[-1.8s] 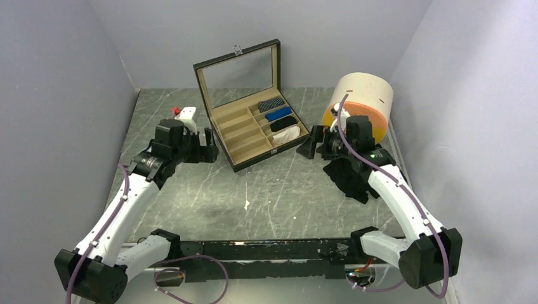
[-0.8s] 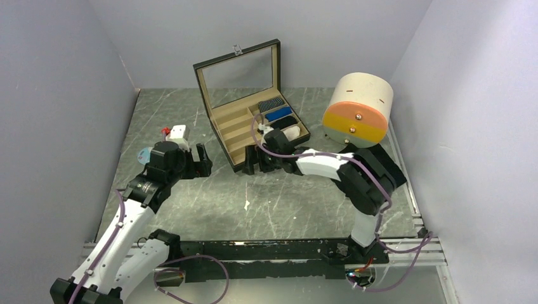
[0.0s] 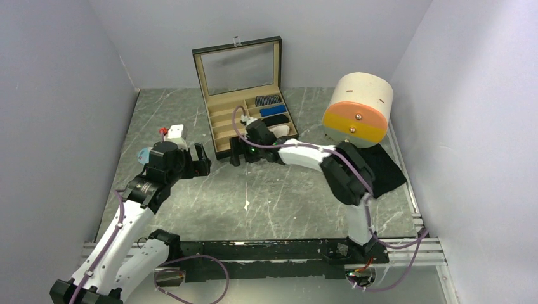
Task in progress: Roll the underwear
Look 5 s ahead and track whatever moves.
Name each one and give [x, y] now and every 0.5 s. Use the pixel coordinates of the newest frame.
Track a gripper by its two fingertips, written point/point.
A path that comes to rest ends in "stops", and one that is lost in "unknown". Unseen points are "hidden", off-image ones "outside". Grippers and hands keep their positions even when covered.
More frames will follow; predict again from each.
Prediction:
black underwear: [365, 172] [365, 172] [365, 172] [365, 172] [363, 172] [351, 166] [328, 154] [265, 158] [252, 168] [260, 179] [268, 190]
robot's left gripper: [186, 163]/[210, 161] [187, 163]/[211, 161] [188, 163]/[211, 161] [188, 163]/[211, 161] [188, 163]/[211, 161] [188, 163]/[212, 161] [189, 164]/[212, 162] [181, 164]/[206, 160] [187, 161]/[211, 160] [227, 171]/[246, 175] [238, 166]/[256, 170]
robot's right gripper: [231, 161]/[251, 156] [315, 144]/[332, 147] [318, 162]/[331, 163] [322, 166]/[330, 166] [329, 163]/[329, 163] [343, 123]/[343, 123] [322, 110]/[322, 110] [260, 125]/[260, 125] [310, 173]/[310, 173] [315, 175]/[316, 175] [316, 174]/[318, 174]

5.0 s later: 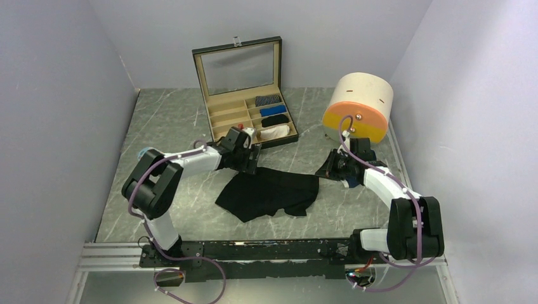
black underwear: [269, 191] [269, 185] [269, 178] [262, 179] [268, 192] [263, 192] stops
robot's left gripper: [239, 165]/[256, 170] [247, 167]/[247, 167] [231, 149]/[231, 149] [208, 160]/[208, 160] [223, 167]/[223, 167] [214, 161]/[231, 161] [200, 191]/[222, 187] [204, 207]/[221, 201] [209, 208]/[217, 205] [209, 212]/[209, 212] [193, 222]/[213, 209]
robot's right gripper: [316, 174]/[318, 174] [316, 172]/[317, 173] [314, 156]/[315, 157] [314, 157]/[314, 157] [306, 160]/[307, 161] [292, 148]/[302, 149] [303, 177]/[315, 179] [308, 193]/[321, 196] [312, 199]/[318, 201] [315, 203]/[315, 203] [311, 193]/[323, 197]

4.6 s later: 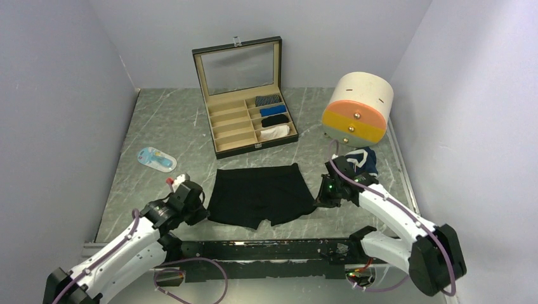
robot's left gripper: [208, 214]/[208, 214] [194, 211]/[215, 198] [203, 180]/[224, 174] [211, 174]/[229, 171] [224, 170]/[224, 170] [216, 164]/[227, 163] [204, 177]/[222, 173] [206, 192]/[223, 186] [204, 199]/[221, 190] [208, 209]/[220, 202] [212, 211]/[220, 208]
robot's right gripper: [315, 204]/[316, 204] [306, 182]/[318, 185] [289, 165]/[300, 165] [290, 167]/[295, 167] [294, 160]/[294, 160] [291, 152]/[301, 152] [298, 170]/[309, 170] [300, 195]/[306, 196] [301, 202]/[312, 203] [277, 161]/[293, 165] [247, 165]/[261, 164]

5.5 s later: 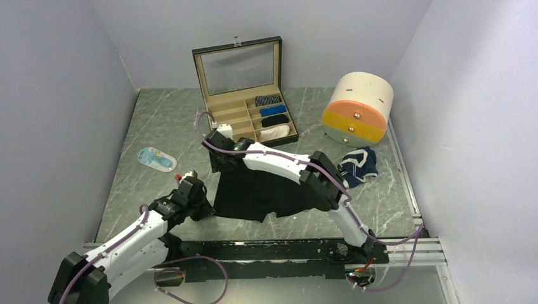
black underwear: [266, 189] [266, 189] [266, 189] [266, 188] [264, 187] [268, 185] [277, 183] [282, 184] stops
robot's left gripper: [214, 210]/[214, 210] [214, 210]/[214, 210] [214, 210]/[214, 210] [214, 204]/[215, 204] [215, 202]/[215, 202] [217, 200]/[218, 200] [256, 190]/[256, 190] [300, 196]/[300, 196] [314, 198]/[314, 198] [305, 201]/[318, 202] [266, 200]/[283, 201]
robot's right gripper: [216, 168]/[226, 166] [216, 170]/[225, 168] [222, 169]/[226, 168] [222, 167]/[222, 167] [222, 159]/[222, 159] [221, 162]/[222, 162] [258, 147]/[258, 147] [285, 152]/[285, 152] [296, 154]/[296, 154] [293, 149]/[304, 149] [303, 175]/[320, 177]

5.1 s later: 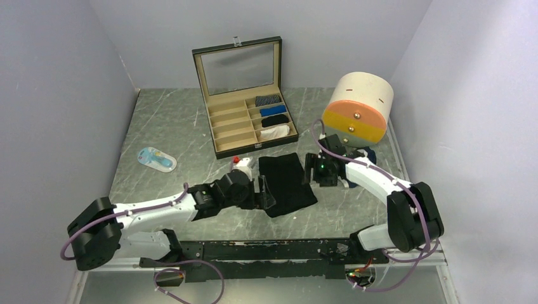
robot's left gripper: [258, 200]/[275, 201] [239, 195]/[257, 194] [226, 193]/[245, 191] [236, 191]/[252, 192] [241, 206]/[255, 208] [245, 207]/[259, 209] [250, 207]/[263, 208] [258, 212]/[271, 212] [254, 218]/[267, 217] [254, 218]/[267, 216] [260, 218]/[268, 215]
robot's right gripper: [303, 182]/[320, 185] [310, 200]/[312, 201] [294, 224]/[295, 224] [300, 191]/[316, 198] [307, 177]/[313, 180] [309, 171]/[315, 173] [306, 177]/[318, 182] [304, 203]/[314, 209] [303, 211]/[310, 215] [308, 216]/[308, 216] [308, 217]/[308, 217]

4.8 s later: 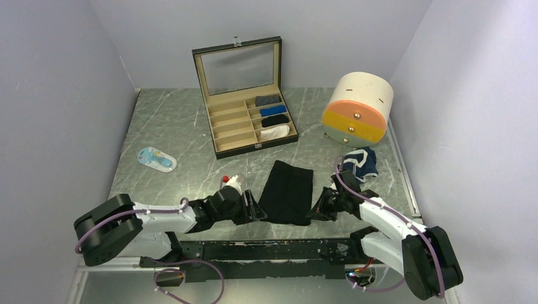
robot's left gripper: [256, 218]/[266, 215] [265, 217]/[265, 217] [251, 216]/[252, 216] [237, 218]/[251, 218] [243, 207]/[253, 208] [253, 211]/[259, 212] [244, 210]/[258, 211] [252, 208]/[267, 214] [268, 215]/[283, 223] [278, 218]/[292, 227] [288, 224]/[301, 234]
robot's right gripper: [308, 217]/[308, 217] [308, 216]/[308, 216] [300, 223]/[300, 223] [301, 204]/[308, 207] [276, 172]/[276, 172] [275, 168]/[275, 168] [280, 157]/[289, 159] [308, 181]/[318, 185] [306, 181]/[313, 184] stops

